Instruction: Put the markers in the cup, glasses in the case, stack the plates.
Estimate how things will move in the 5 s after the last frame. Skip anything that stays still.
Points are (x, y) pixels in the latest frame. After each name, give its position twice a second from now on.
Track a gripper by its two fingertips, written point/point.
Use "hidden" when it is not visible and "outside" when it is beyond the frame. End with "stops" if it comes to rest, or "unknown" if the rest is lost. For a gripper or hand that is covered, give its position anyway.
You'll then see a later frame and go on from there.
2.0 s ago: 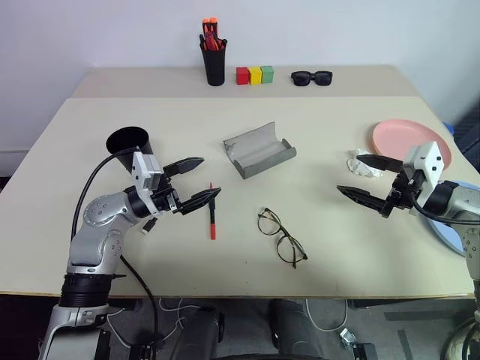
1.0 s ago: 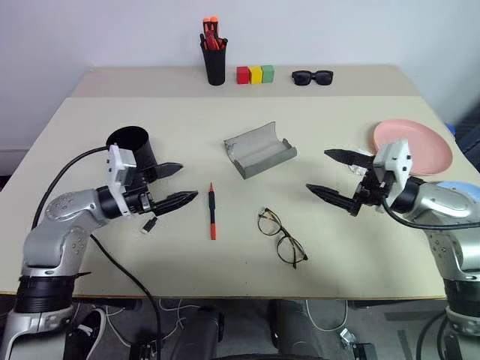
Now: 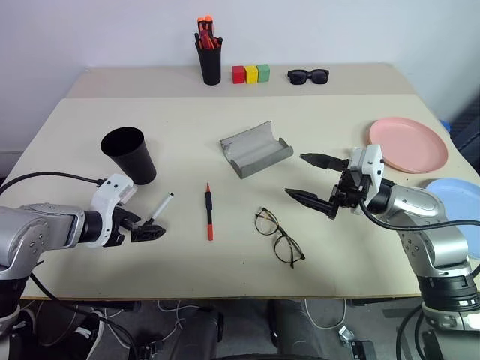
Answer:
white marker with black cap: (159, 213) (159, 213) (161, 203) (182, 139) (87, 69) (62, 84) (82, 92) hidden hidden hidden hidden
left gripper: (141, 219)/(166, 231) (148, 222)/(154, 227) (152, 212)/(157, 216) (174, 154)/(180, 157) (96, 97)/(104, 99) (76, 106)/(83, 108) (93, 112)/(105, 115) (97, 111)/(124, 118) (156, 118)/(185, 123) (191, 159)/(217, 161) (199, 182)/(223, 180)

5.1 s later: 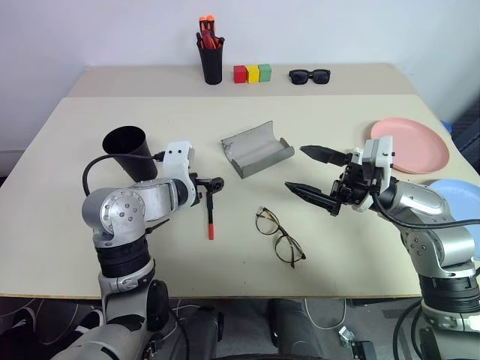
red and black marker: (211, 212) (211, 212) (208, 196) (192, 116) (142, 81) (111, 102) (109, 115) hidden hidden (137, 160) (137, 160)
gray glasses case: (259, 151) (259, 151) (259, 151) (259, 151) (259, 151) (259, 151) (259, 151) (259, 151) (259, 151) (259, 151) (249, 147)
left gripper: (199, 184)/(223, 182) (204, 192)/(219, 191) (205, 183)/(211, 183) (188, 103)/(195, 104) (135, 68)/(143, 71) (103, 89)/(111, 92) (128, 104)/(139, 110) (191, 110)/(210, 125) (233, 140)/(259, 155) (250, 160)/(266, 171) (246, 162)/(251, 168)
right gripper: (299, 148)/(284, 183) (300, 147)/(285, 182) (301, 147)/(285, 180) (301, 145)/(285, 179) (300, 144)/(285, 178) (300, 143)/(284, 177) (300, 142)/(284, 176) (302, 140)/(285, 173) (318, 146)/(297, 178) (340, 152)/(317, 184) (336, 147)/(313, 180)

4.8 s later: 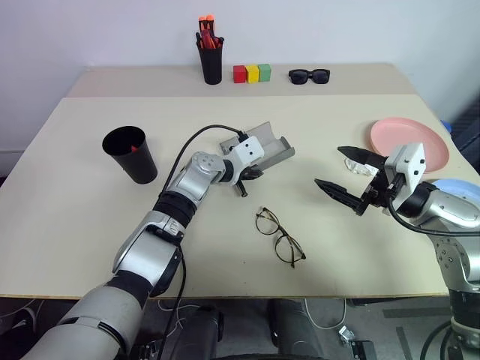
gray glasses case: (259, 151) (235, 142) (233, 169) (221, 180) stops
round thin-framed eyeglasses: (281, 237) (281, 237) (281, 237) (281, 237) (281, 237) (281, 237) (281, 237) (281, 237) (281, 237) (290, 232) (300, 227)
left gripper: (257, 166)/(263, 173) (228, 155)/(233, 161) (215, 184)/(219, 190) (207, 193)/(209, 204) (219, 177)/(215, 210) (210, 178)/(211, 214) (206, 175)/(211, 208) (200, 184)/(201, 223) (202, 184)/(203, 223) (204, 180)/(207, 220) (207, 176)/(211, 217)
right gripper: (337, 148)/(314, 180) (334, 147)/(311, 179) (330, 147)/(309, 178) (330, 148)/(310, 179) (315, 163)/(299, 195) (301, 170)/(281, 199) (305, 199)/(287, 226) (293, 208)/(272, 227) (299, 222)/(281, 234) (303, 219)/(290, 229) (307, 217)/(299, 224)

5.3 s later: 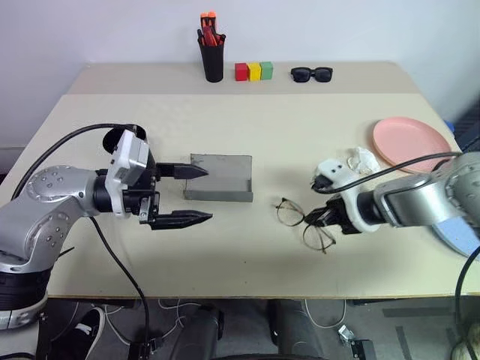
round thin-framed eyeglasses: (305, 224) (286, 166) (230, 143) (217, 153) (217, 168) (217, 184) (215, 186) (215, 186) (218, 186) stops
blue plate: (470, 219) (467, 217) (467, 216) (465, 215) (463, 214) (461, 212) (461, 212) (463, 214) (467, 216) stops
left gripper: (209, 173)/(213, 215) (182, 166)/(191, 203) (156, 166)/(167, 202) (152, 164)/(164, 199) (154, 160)/(167, 196) (155, 157)/(169, 193) (157, 157)/(171, 192) (164, 144)/(179, 173) (183, 130)/(193, 144) (209, 138)/(212, 140) (219, 148)/(222, 150)
right gripper: (309, 215)/(305, 220) (290, 160)/(286, 164) (234, 138)/(231, 143) (222, 148)/(218, 153) (221, 164)/(218, 168) (221, 179)/(217, 184) (225, 173)/(217, 191) (253, 154)/(240, 180) (288, 147)/(272, 176) (294, 156)/(276, 186) (289, 152)/(270, 181)

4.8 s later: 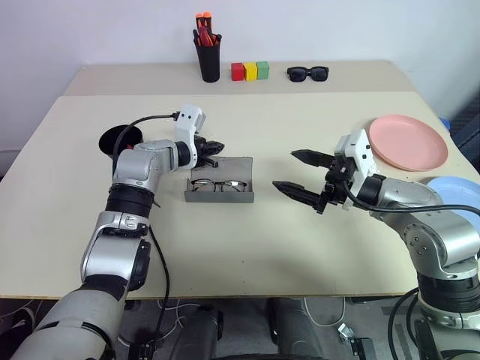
gray glasses case: (221, 179) (221, 181) (221, 191) stops
blue plate: (469, 218) (469, 218) (469, 218) (469, 218) (469, 218) (469, 218) (469, 218) (474, 214) (442, 176) (410, 137) (409, 139)
left gripper: (221, 144)/(224, 146) (217, 154)/(220, 156) (219, 187)/(223, 190) (227, 164)/(238, 176) (239, 121)/(258, 146) (237, 136)/(247, 169) (230, 146)/(240, 178) (227, 142)/(239, 174) (225, 137)/(238, 169) (223, 131)/(238, 164) (223, 132)/(239, 164)
right gripper: (290, 153)/(272, 182) (287, 149)/(268, 179) (286, 148)/(267, 178) (325, 151)/(302, 175) (373, 155)/(346, 173) (431, 186)/(407, 205) (437, 202)/(422, 222) (437, 213)/(431, 217) (407, 182)/(402, 186) (377, 151)/(372, 156) (397, 105)/(362, 121)

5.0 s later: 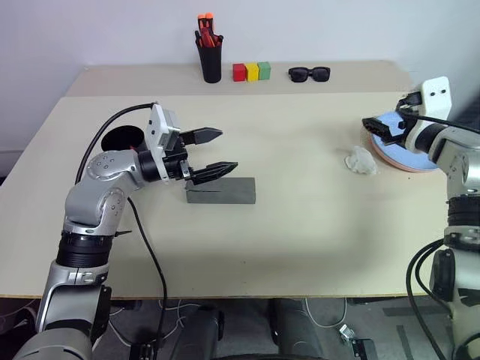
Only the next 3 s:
blue plate: (409, 139) (409, 139) (409, 139) (405, 137) (399, 134) (406, 137) (411, 140)
crumpled white tissue: (361, 161) (361, 161) (359, 154) (384, 137) (397, 144) (404, 148) (408, 150)
left gripper: (223, 132)/(239, 164) (222, 134)/(236, 165) (221, 134)/(235, 166) (217, 131)/(234, 161) (213, 126)/(231, 156) (197, 161)/(213, 193) (184, 199)/(199, 231)
right gripper: (397, 105)/(362, 121) (368, 146)/(341, 160) (361, 149)/(354, 153) (385, 98)/(366, 107) (397, 56)/(362, 71) (318, 155)/(307, 186) (333, 174)/(323, 209)

